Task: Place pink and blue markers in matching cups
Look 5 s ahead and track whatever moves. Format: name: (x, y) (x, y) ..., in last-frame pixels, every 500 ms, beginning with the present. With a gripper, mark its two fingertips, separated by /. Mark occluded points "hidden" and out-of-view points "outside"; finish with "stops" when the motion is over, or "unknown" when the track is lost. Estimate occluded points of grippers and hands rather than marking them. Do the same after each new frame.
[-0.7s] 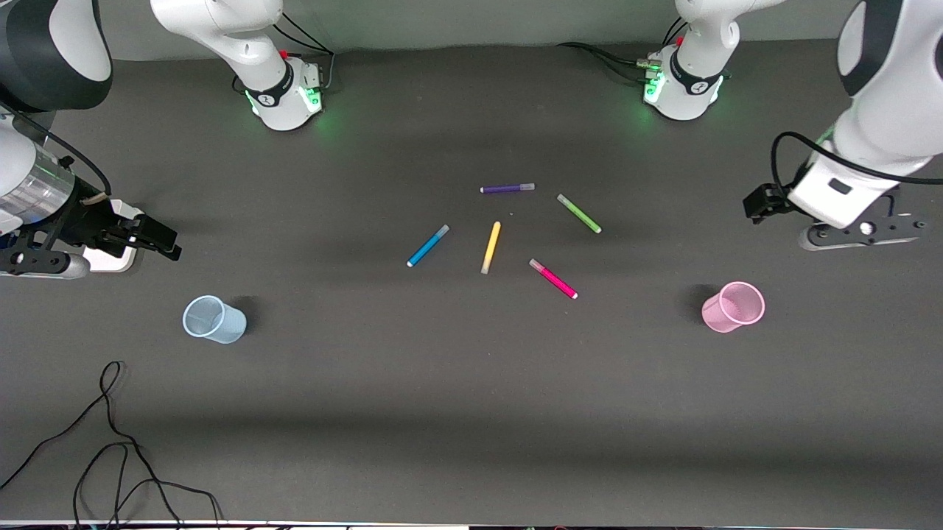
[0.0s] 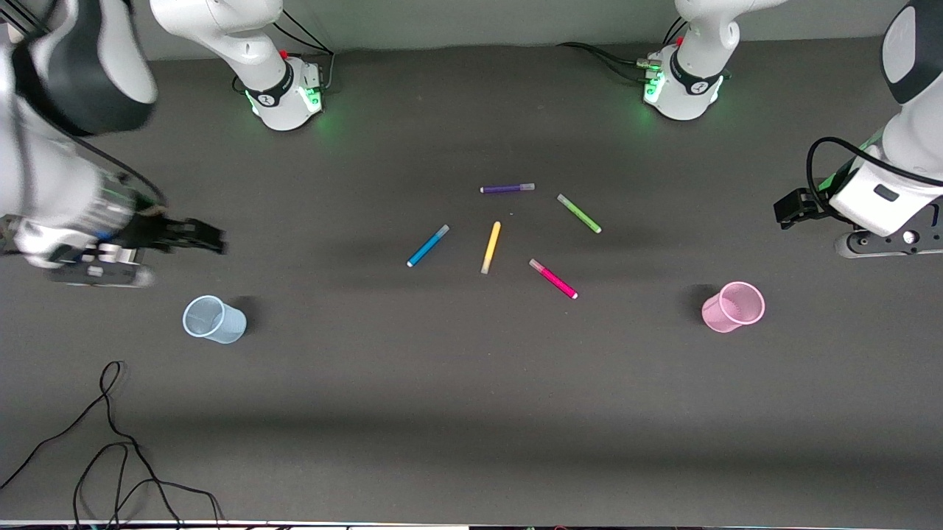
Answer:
pink marker: (553, 278) (553, 278) (553, 278) (553, 278) (553, 278) (553, 278) (553, 278) (553, 278) (599, 281) (660, 284) (708, 282)
robot's left gripper: (785, 224)/(849, 219) (784, 224)/(848, 219) (788, 219)/(850, 213) (727, 247)/(780, 242) (634, 294)/(673, 275) (550, 288)/(579, 259) (547, 295)/(569, 268) (539, 284)/(553, 267) (543, 278)/(548, 273) (598, 284)/(604, 277) (722, 272)/(727, 265)
robot's right gripper: (169, 248)/(218, 249) (345, 235)/(383, 248) (393, 265)/(422, 284) (405, 265)/(424, 280) (409, 260)/(422, 270) (413, 260)/(421, 266) (409, 267)/(410, 267) (400, 263)/(413, 273) (418, 243)/(445, 265) (414, 249)/(438, 269) (422, 259)/(427, 263)

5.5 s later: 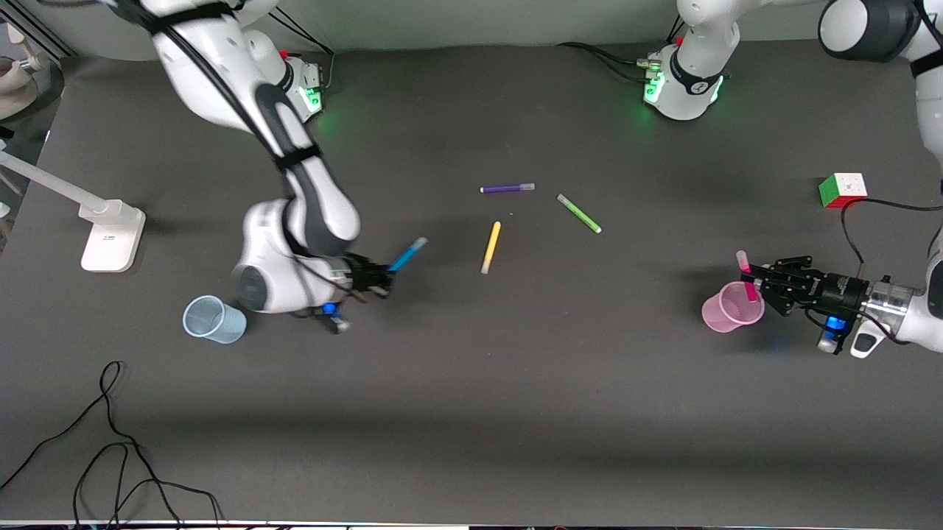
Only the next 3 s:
blue marker: (405, 258) (283, 272) (194, 286) (188, 305) (189, 321) (197, 322) (205, 324)
pink marker: (747, 275) (737, 287) (730, 298) stops
robot's left gripper: (742, 275)/(745, 269) (735, 282)/(737, 277) (734, 293)/(741, 278) (749, 300)/(771, 274) (759, 271)/(807, 252) (795, 236)/(854, 224) (812, 229)/(877, 221)
robot's right gripper: (384, 270)/(389, 274) (266, 283)/(273, 286) (168, 299)/(176, 300) (167, 320)/(176, 321) (170, 331)/(178, 332) (166, 330)/(190, 332) (140, 306)/(187, 312)

